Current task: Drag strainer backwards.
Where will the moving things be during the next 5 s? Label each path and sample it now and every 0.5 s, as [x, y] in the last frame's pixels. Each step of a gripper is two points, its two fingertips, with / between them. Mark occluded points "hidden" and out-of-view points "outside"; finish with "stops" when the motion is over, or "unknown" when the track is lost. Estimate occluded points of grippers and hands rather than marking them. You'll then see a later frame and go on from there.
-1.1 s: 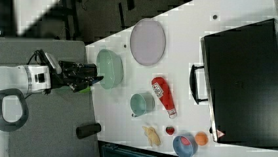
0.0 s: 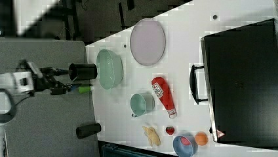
green oval strainer: [109, 69] [109, 69] [109, 70] [109, 71] [109, 73] [109, 75] [111, 80] [112, 87] [114, 95] [115, 101] [115, 107]
black robot gripper: [81, 85]/[71, 72] [91, 89]/[84, 75] [99, 91]/[95, 76] [105, 89]/[102, 74] [111, 88]/[108, 72] [114, 89]/[112, 73] [115, 95]/[114, 80] [116, 103]/[116, 89] [117, 111]/[118, 97] [118, 119]/[119, 104] [118, 124]/[119, 109]

